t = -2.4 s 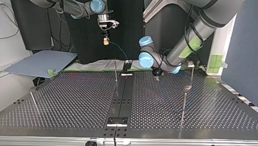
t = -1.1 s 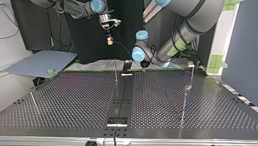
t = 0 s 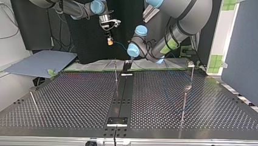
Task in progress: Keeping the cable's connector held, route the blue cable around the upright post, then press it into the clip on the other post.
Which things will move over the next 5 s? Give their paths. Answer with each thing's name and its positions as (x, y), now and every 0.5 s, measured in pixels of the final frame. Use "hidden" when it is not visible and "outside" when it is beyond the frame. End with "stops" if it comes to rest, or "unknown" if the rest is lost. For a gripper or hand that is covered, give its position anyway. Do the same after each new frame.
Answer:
blue cable: (163, 74) (163, 74) (162, 75) (162, 75) (162, 75) (161, 76) (160, 77) (159, 77) stops
robot's left gripper: (133, 57) (128, 54) (128, 56) (128, 58) (128, 59) (123, 59) (123, 61) (124, 60) (125, 61) (126, 61) (128, 62)
robot's right gripper: (111, 42) (111, 43) (111, 43) (111, 43) (110, 43) (105, 48) (103, 51) (103, 54) (102, 57) stops

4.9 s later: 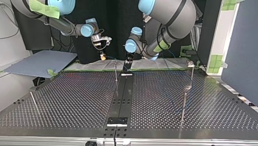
robot's left gripper: (128, 62) (125, 66) (125, 67) (124, 67) (121, 62) (118, 60) (119, 60) (118, 60) (119, 60) (119, 59) (123, 56)
robot's right gripper: (103, 57) (102, 61) (100, 63) (100, 63) (100, 62) (100, 62) (100, 62) (100, 62) (101, 62) (102, 58) (103, 53)

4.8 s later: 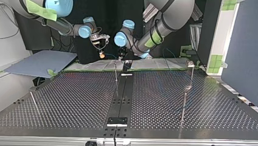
robot's left gripper: (121, 58) (126, 53) (126, 51) (126, 52) (127, 54) (126, 55) (126, 55) (128, 56) (129, 55) (131, 52) (132, 53)
robot's right gripper: (102, 55) (103, 51) (105, 49) (106, 49) (107, 49) (108, 49) stops

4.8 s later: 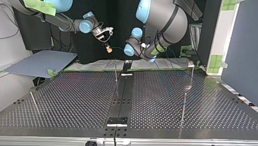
robot's left gripper: (131, 53) (132, 53) (131, 52) (127, 59) (126, 59) (121, 58) (118, 56) (118, 56) (120, 60) (122, 62) (124, 63)
robot's right gripper: (109, 49) (110, 49) (110, 49) (107, 50) (103, 56) (100, 59) (99, 58) (97, 59) (97, 61) stops

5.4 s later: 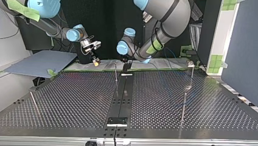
robot's left gripper: (123, 63) (121, 66) (120, 69) (121, 66) (122, 68) (122, 72) (124, 74) (125, 74) (126, 75) (125, 73) (124, 69)
robot's right gripper: (97, 63) (97, 63) (96, 63) (96, 64) (96, 66) (95, 68) (93, 71) (93, 71) stops

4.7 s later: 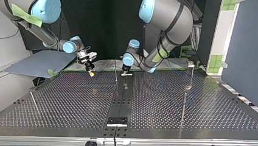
robot's left gripper: (124, 71) (124, 70) (123, 63) (120, 60) (119, 60) (119, 59) (115, 55) (120, 53) (127, 49) (132, 44) (132, 44)

